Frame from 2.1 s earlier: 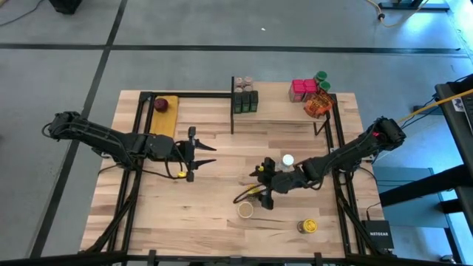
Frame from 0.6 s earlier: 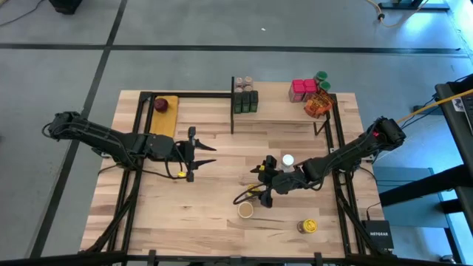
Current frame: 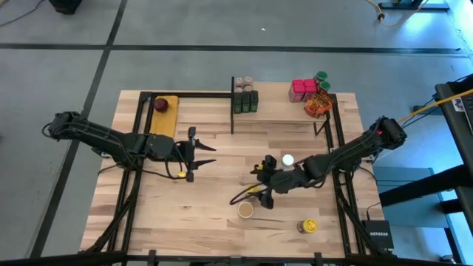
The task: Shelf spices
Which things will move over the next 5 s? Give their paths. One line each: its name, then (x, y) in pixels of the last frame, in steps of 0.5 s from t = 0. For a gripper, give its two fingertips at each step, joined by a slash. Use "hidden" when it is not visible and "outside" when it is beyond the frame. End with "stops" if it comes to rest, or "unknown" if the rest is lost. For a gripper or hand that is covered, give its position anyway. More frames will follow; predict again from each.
dark spice jar with yellow lid: (253, 193) (253, 193) (253, 193) (253, 193) hidden hidden hidden (275, 78) (270, 80) (266, 81) (266, 82)
robot's right gripper: (248, 193)/(251, 173) (247, 198)/(250, 179) (250, 197)/(254, 180) (251, 193)/(252, 182) (254, 178)/(256, 166) (262, 140)/(269, 128) (267, 105)/(276, 96) (271, 77)/(281, 71) (265, 80)/(274, 75) (261, 81)/(271, 76) (261, 82)/(271, 76)

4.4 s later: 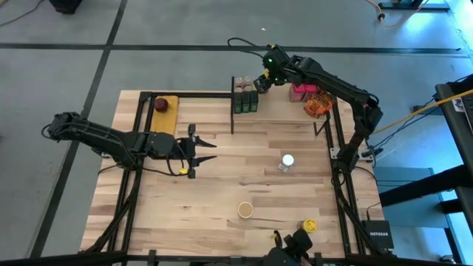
robot's right gripper: (262, 81)/(272, 76) (261, 82)/(271, 76) (262, 79)/(272, 73) (264, 79)/(274, 72) (271, 135)/(277, 122) (283, 157)/(288, 142) (298, 174)/(305, 162) (292, 193)/(298, 182) (294, 195)/(301, 185) (301, 226)/(308, 216) (305, 229)/(312, 218)

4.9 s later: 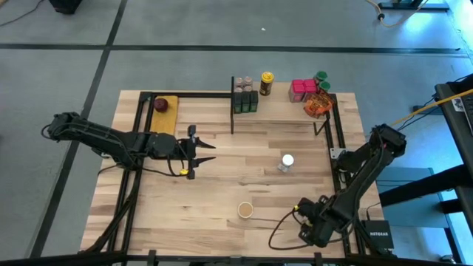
robot's right gripper: (304, 230)/(311, 218) (310, 229)/(317, 219) (302, 223)/(307, 213) (282, 182)/(287, 171) (275, 116)/(281, 106) (280, 90)/(288, 83) (276, 92)/(284, 85) (273, 92)/(284, 82) (274, 92)/(285, 82) (269, 106)/(281, 96) (273, 103)/(287, 94)

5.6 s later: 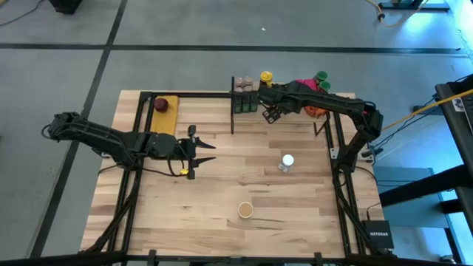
robot's right gripper: (277, 110)/(290, 101) (274, 111)/(287, 102) (272, 111)/(283, 103) (270, 104)/(281, 97) (267, 102)/(278, 96) (269, 104)/(280, 97) (267, 106)/(278, 99) (267, 106)/(280, 98) (271, 106)/(280, 100) (274, 110)/(283, 102) (277, 135)/(285, 126)

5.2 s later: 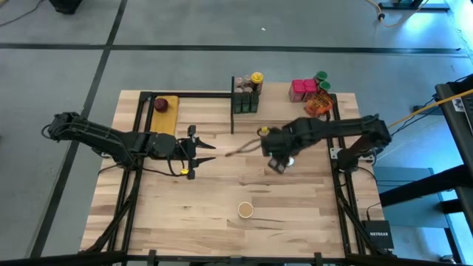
light spice jar with yellow lid: hidden (291, 186) (287, 204) (281, 201) (276, 202) stops
robot's right gripper: (280, 155)/(287, 146) (294, 196)/(302, 186) (286, 214)/(294, 206) (277, 207)/(285, 198) (274, 204)/(283, 193) (283, 202)/(288, 186) (280, 201)/(285, 185) (277, 205)/(280, 190) (275, 210)/(278, 196) (273, 214)/(275, 199) (271, 210)/(273, 199)

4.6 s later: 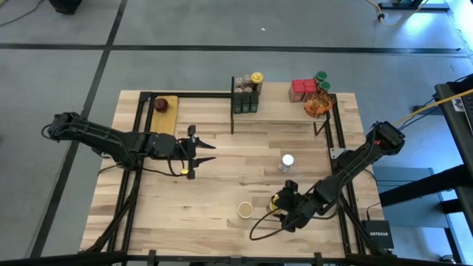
light spice jar with yellow lid: (275, 206) (273, 203) (270, 169) (271, 118) (271, 93) (268, 89) stops
robot's right gripper: (273, 215)/(275, 200) (270, 209)/(272, 198) (263, 182)/(266, 170) (266, 112)/(274, 105) (268, 92)/(277, 87) (264, 89)/(273, 84) (263, 89)/(274, 83) (269, 97)/(279, 87) (271, 167)/(277, 153) (257, 196)/(261, 181) (253, 208)/(253, 193)

